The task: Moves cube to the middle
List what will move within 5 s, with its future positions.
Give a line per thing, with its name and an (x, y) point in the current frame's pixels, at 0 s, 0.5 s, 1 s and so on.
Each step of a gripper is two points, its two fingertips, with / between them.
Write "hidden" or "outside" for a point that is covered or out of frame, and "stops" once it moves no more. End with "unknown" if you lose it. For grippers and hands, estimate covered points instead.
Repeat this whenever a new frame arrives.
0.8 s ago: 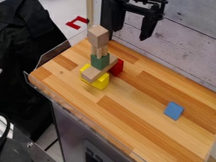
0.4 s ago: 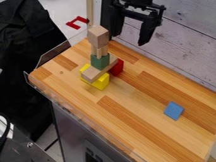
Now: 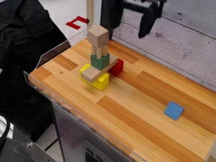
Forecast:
plain wooden cube: (98, 37) (98, 37) (98, 37) (98, 37) (98, 37) (99, 37) (99, 33) (111, 27) (139, 45) (151, 77) (151, 89)
black robot gripper: (115, 27)/(142, 37) (105, 18)/(132, 27) (94, 20)/(120, 28) (84, 23)/(108, 30) (84, 27)/(104, 33) (86, 32)/(103, 36) (87, 29)/(104, 33) (98, 22)/(116, 27) (127, 40)/(144, 46) (139, 72)/(156, 79) (140, 84)/(156, 91)

